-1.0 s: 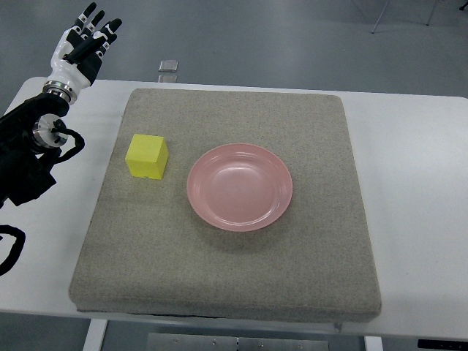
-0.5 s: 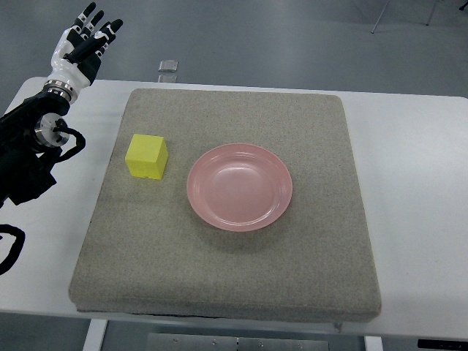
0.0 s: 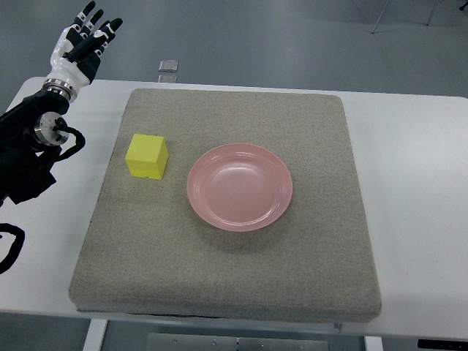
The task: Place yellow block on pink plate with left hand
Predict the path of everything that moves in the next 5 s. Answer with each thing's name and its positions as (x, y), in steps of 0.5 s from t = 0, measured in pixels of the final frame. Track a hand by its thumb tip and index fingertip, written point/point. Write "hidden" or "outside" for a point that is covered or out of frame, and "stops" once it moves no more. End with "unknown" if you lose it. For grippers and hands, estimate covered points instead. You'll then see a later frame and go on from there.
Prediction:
yellow block: (147, 156) (147, 156) (147, 156) (147, 156) (147, 156) (147, 156) (147, 156) (144, 159) (139, 160) (155, 149) (177, 139)
left robot hand: (121, 20)/(94, 2) (143, 19)/(115, 0) (164, 44)/(151, 3) (163, 84)/(170, 35) (147, 133)/(178, 86) (136, 158)/(178, 114) (130, 171)/(174, 130) (129, 175)/(166, 145) (132, 172)/(158, 154) (148, 161)/(174, 143) (170, 152)/(197, 134)

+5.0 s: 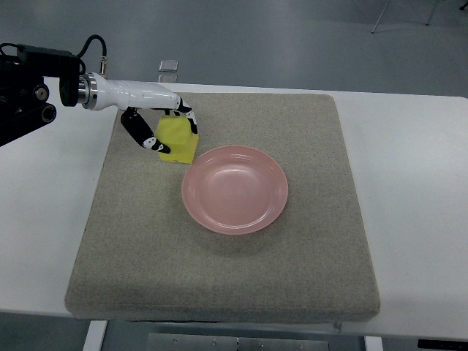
yellow block: (176, 139) (203, 158) (229, 177) (227, 178) (230, 182) stops
left robot hand: (170, 151)/(196, 133) (194, 170)/(223, 154) (219, 189)/(249, 175) (216, 190)/(250, 172) (211, 185)/(252, 160) (196, 161)/(237, 129) (165, 123)/(198, 81) (140, 89)/(152, 39) (142, 66)/(131, 18) (153, 50)/(133, 7) (143, 38)/(118, 5)

